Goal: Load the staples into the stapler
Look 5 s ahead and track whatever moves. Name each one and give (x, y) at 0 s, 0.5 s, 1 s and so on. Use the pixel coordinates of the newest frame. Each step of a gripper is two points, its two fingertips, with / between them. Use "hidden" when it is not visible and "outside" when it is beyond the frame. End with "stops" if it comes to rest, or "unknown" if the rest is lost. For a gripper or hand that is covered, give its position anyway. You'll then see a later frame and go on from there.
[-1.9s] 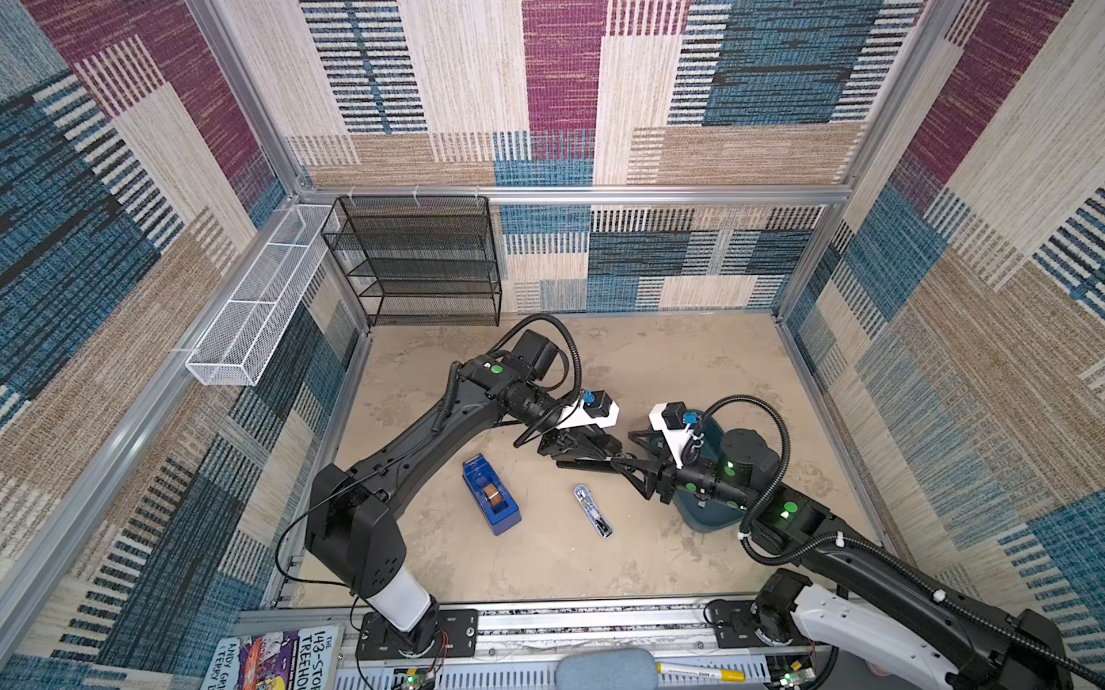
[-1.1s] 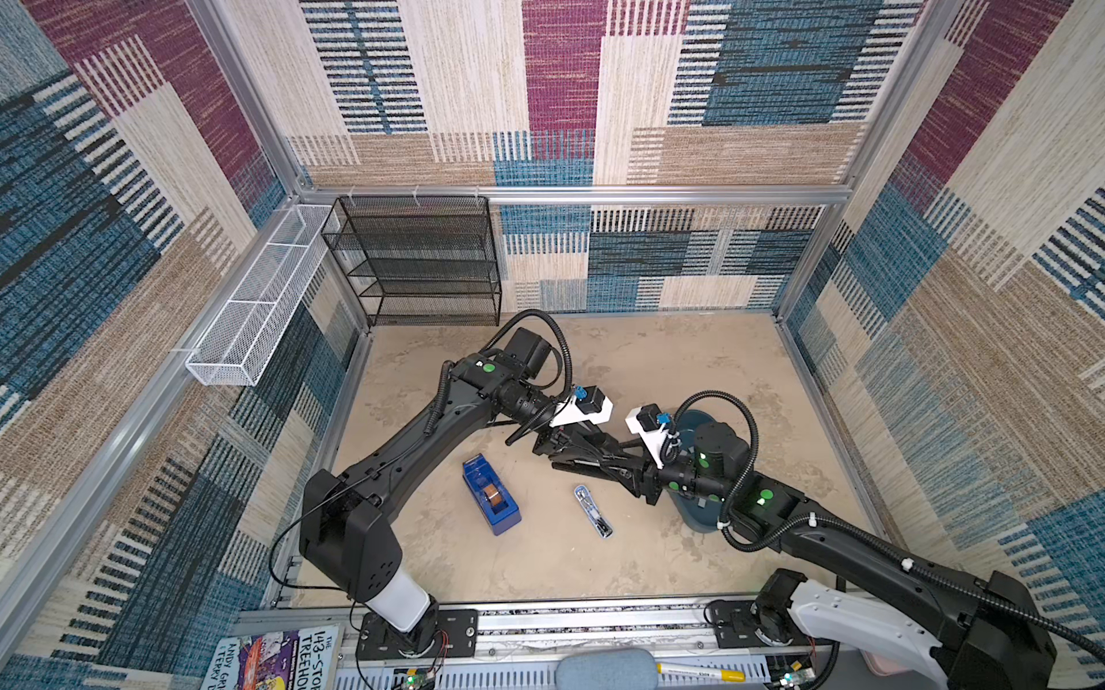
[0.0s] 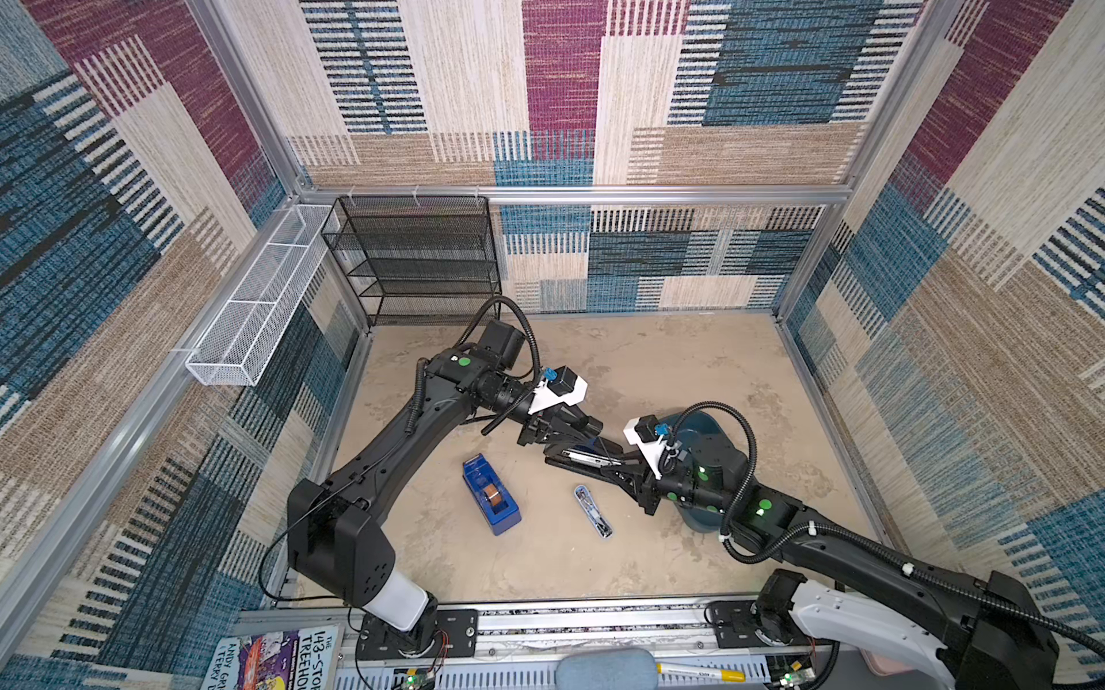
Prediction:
robot's left gripper: (591, 424)/(587, 439) (559, 403)/(556, 417) (538, 399)/(537, 413) (530, 404)/(529, 417) (517, 397)/(518, 410) (513, 386)/(515, 402) (512, 377)/(515, 394) (512, 377)/(515, 393) (513, 376)/(515, 393) (515, 379)/(517, 394) (553, 392)/(553, 416)
robot's right gripper: (602, 469)/(606, 462) (604, 468)/(608, 461) (608, 469)/(613, 462) (614, 471)/(618, 465) (618, 472)/(622, 466) (617, 478)/(622, 473) (618, 486)/(623, 483) (608, 493)/(613, 489) (601, 498)/(608, 493) (599, 494)/(612, 485) (614, 457)/(636, 451)

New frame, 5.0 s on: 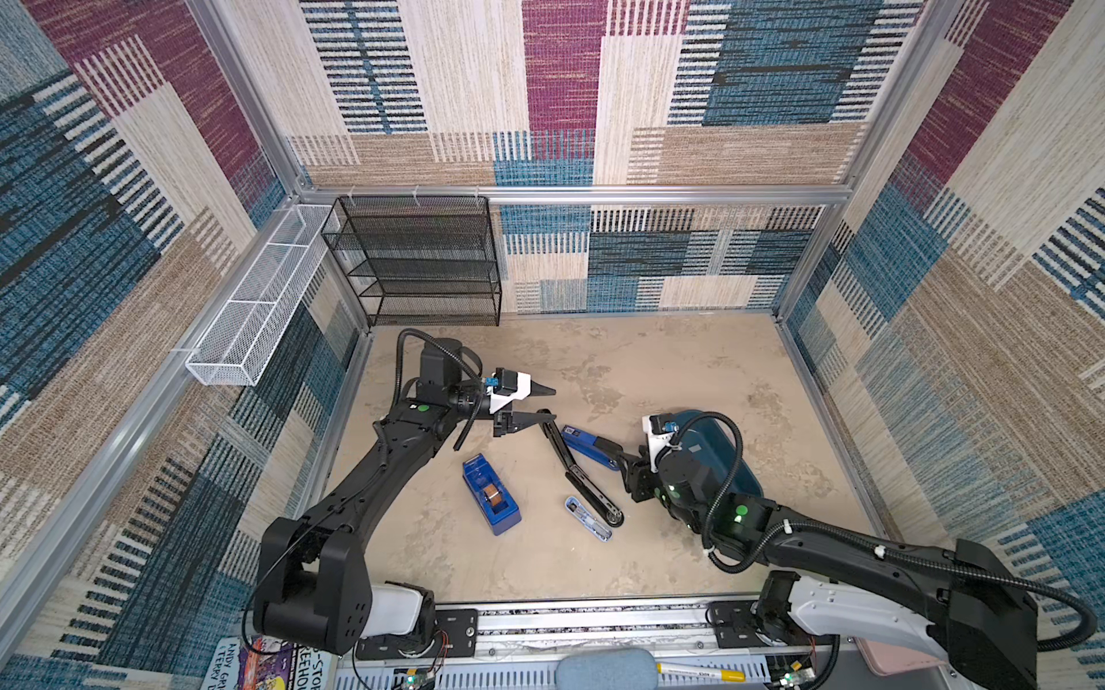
robot's left gripper: (556, 393)/(556, 417) (585, 418)/(582, 439) (599, 433)/(592, 452) (617, 426)/(600, 464) (613, 442)/(606, 456) (612, 448)/(607, 458) (617, 418)/(612, 429) (594, 434)/(590, 448) (596, 424)/(593, 438) (593, 430)/(590, 445) (593, 432)/(589, 448)
robot's right gripper: (618, 453)/(639, 448) (656, 430)/(681, 431) (667, 442)/(696, 444) (671, 452)/(701, 454) (668, 453)/(699, 456) (669, 451)/(700, 453) (668, 445)/(695, 444) (638, 447)/(649, 436) (598, 464)/(607, 449) (613, 447)/(623, 436) (616, 451)/(622, 446)

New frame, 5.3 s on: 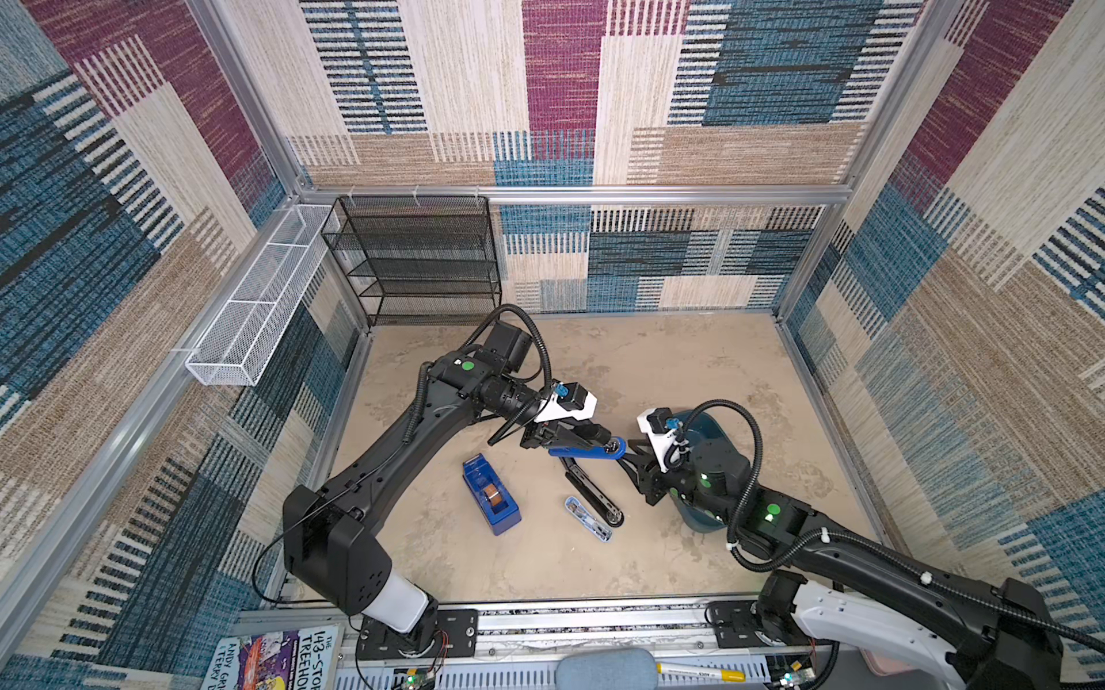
robot's right gripper: (615, 454)/(628, 443) (610, 444)/(620, 438) (598, 444)/(601, 442) (600, 436)/(602, 436) (621, 437)/(623, 437) (636, 429)/(651, 424) (615, 427)/(629, 407) (590, 434)/(601, 418) (589, 446)/(599, 432) (587, 449)/(598, 434) (582, 459)/(594, 440)

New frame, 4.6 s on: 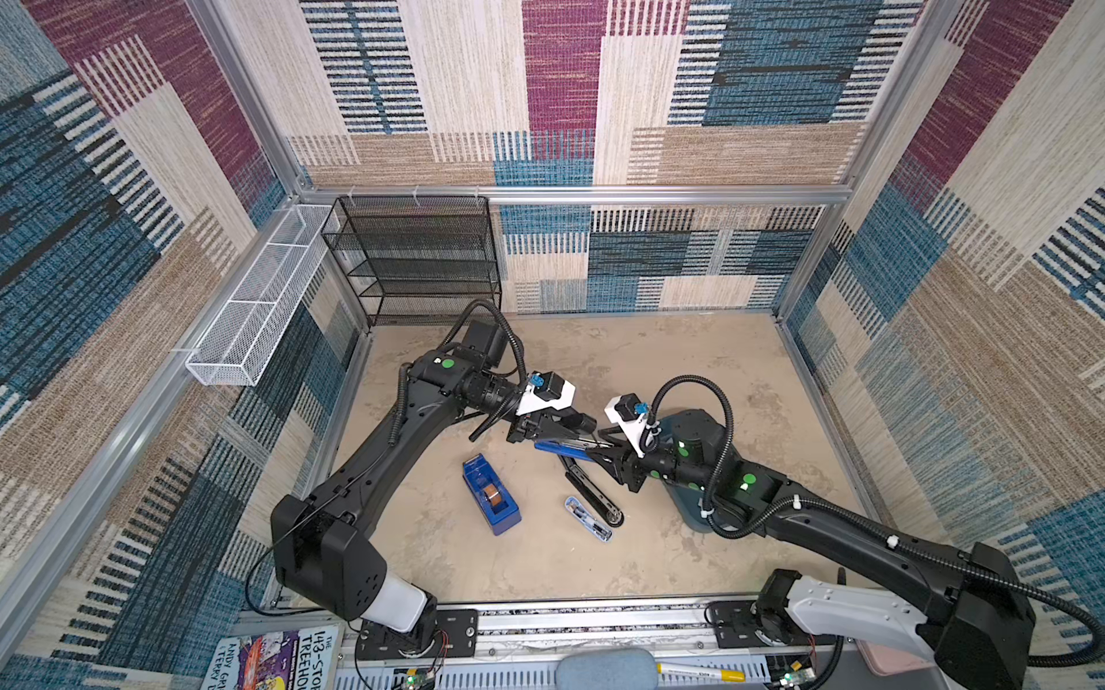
blue stapler: (573, 442) (572, 442) (568, 442) (566, 440) (566, 438) (566, 435) (574, 431) (575, 437) (578, 438) (588, 441) (598, 447)
robot's left gripper: (582, 420)/(578, 435) (580, 419)/(576, 435) (577, 414)/(573, 430) (559, 402)/(556, 417) (529, 387)/(528, 401) (524, 387)/(524, 400) (518, 389)/(518, 391) (549, 392)/(548, 394) (556, 379)/(557, 381) (535, 355)/(554, 402) (510, 314)/(547, 341)
robot's right gripper: (586, 451)/(598, 435) (582, 457)/(593, 441) (586, 455)/(588, 451) (592, 463)/(596, 457) (598, 465)/(602, 459) (603, 465)/(607, 459) (611, 468)/(615, 462) (610, 467)/(614, 462) (615, 464)/(619, 459) (623, 444)/(628, 440) (629, 470)/(634, 467)

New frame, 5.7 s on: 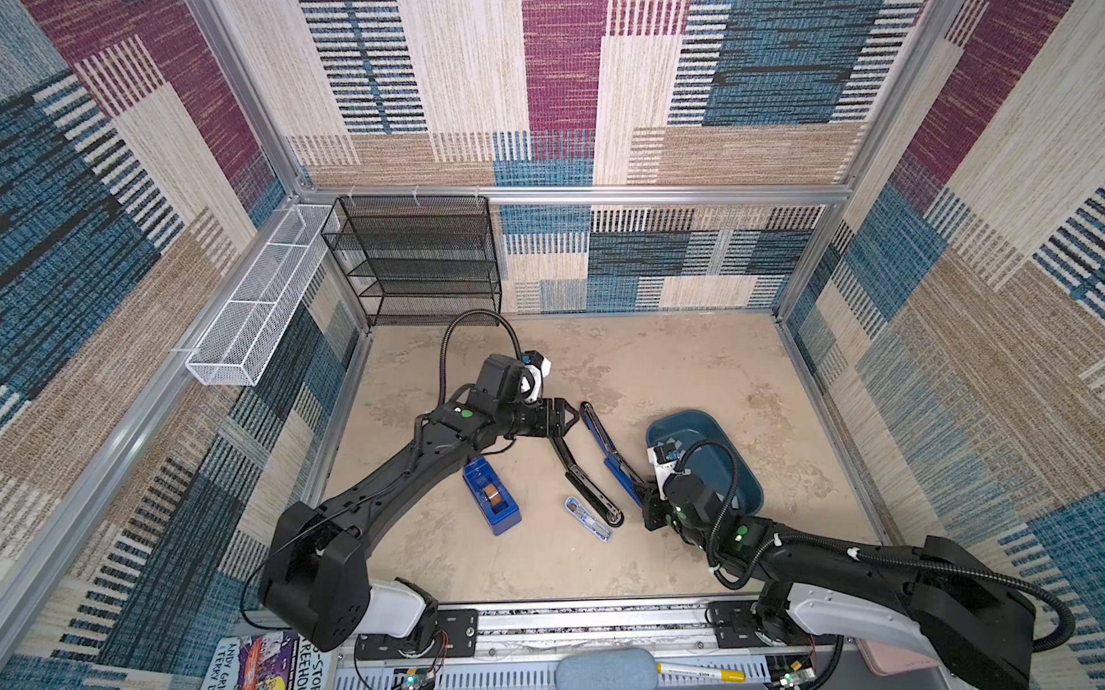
robot's left gripper: (549, 415)/(578, 415) (561, 423)/(590, 424) (560, 425)/(588, 426) (556, 431)/(585, 432) (521, 395)/(559, 400) (500, 410)/(536, 416) stops
robot's right gripper: (634, 485)/(640, 484) (630, 488)/(637, 486) (628, 483)/(645, 478) (655, 437)/(680, 439) (693, 444)/(714, 451) (691, 454)/(706, 462) (685, 442)/(698, 449) (695, 442)/(707, 447) (686, 441)/(701, 445) stops

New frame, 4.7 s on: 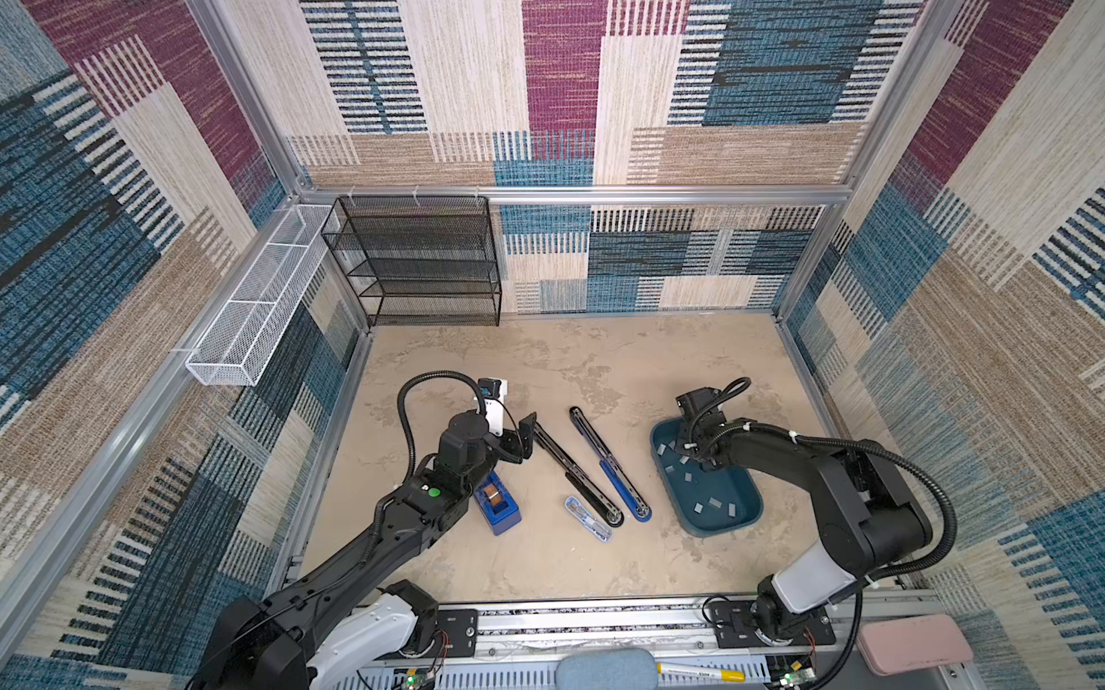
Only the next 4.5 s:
robot's right gripper: (690, 443)/(700, 445) (687, 439)/(698, 442) (689, 443)/(697, 445) (690, 440)/(696, 442) (667, 434)/(671, 434) (604, 487)/(608, 485) (600, 521)/(604, 518) (604, 527)/(608, 524) (601, 530)/(606, 527) (594, 519)/(598, 516)

